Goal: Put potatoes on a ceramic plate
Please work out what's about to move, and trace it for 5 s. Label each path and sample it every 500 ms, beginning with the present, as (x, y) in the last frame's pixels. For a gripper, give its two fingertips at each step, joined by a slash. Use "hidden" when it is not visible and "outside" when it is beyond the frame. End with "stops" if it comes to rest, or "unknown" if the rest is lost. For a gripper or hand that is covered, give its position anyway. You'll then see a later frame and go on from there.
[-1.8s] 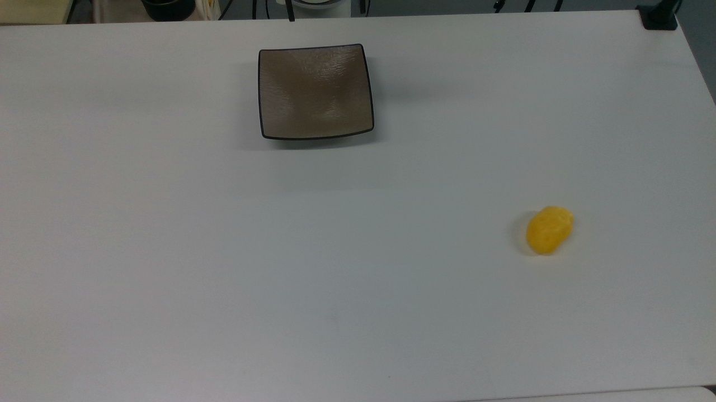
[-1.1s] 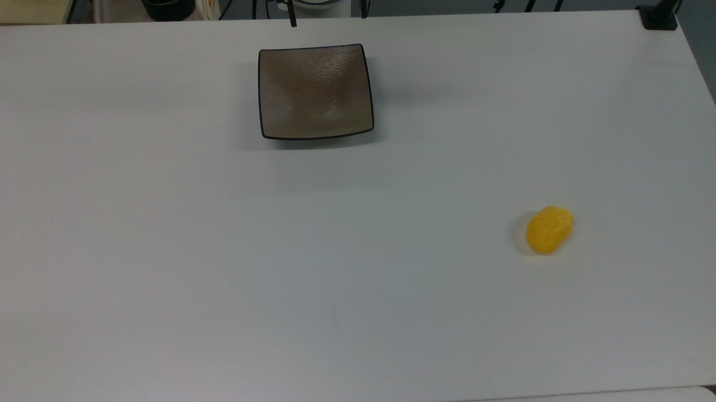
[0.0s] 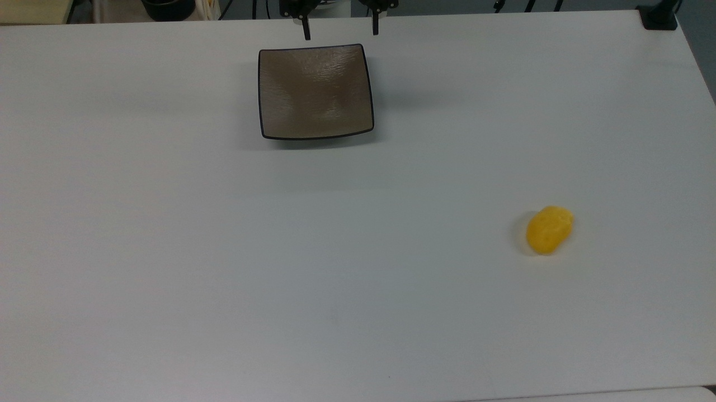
gripper: (311, 35)/(372, 31) (365, 33)/(425, 42) (441, 57)/(501, 71) (489, 92)/(551, 107) (522, 136)/(585, 147) (536, 175)/(596, 184) (532, 196)/(589, 203) (526, 211)/(580, 218) (521, 221)/(573, 227) (526, 231)/(578, 236) (531, 238)/(573, 241)

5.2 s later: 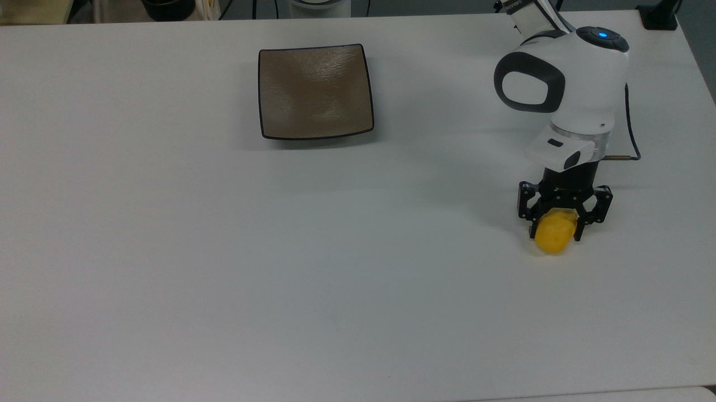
yellow potato: (556, 230) (567, 223) (560, 181) (526, 111) (457, 47) (378, 18) (331, 29) (319, 63) (316, 79) (312, 87) (312, 89)
gripper: (535, 237)/(575, 240) (545, 232)/(587, 234) (538, 191)/(587, 197) (500, 114)/(552, 123) (433, 56)/(484, 61) (350, 22)/(399, 17) (304, 38)/(345, 25) (300, 75)/(336, 62) (300, 92)/(334, 81) (298, 99)/(336, 86) (294, 99)/(338, 84)

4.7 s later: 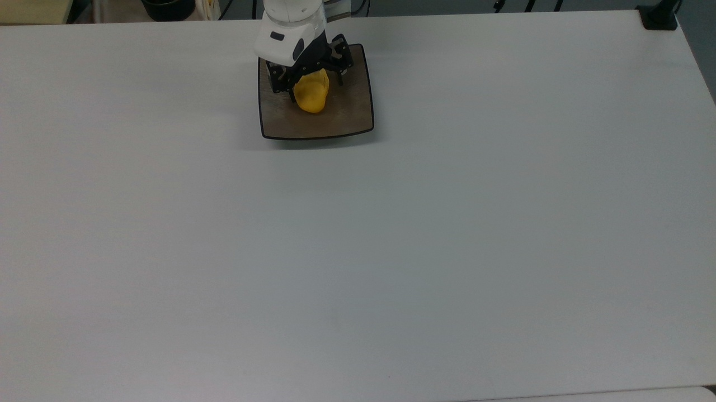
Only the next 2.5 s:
gripper: (295, 99)/(338, 84) (292, 88)/(340, 72) (282, 18)/(340, 4) outside outside (273, 10)/(337, 6)

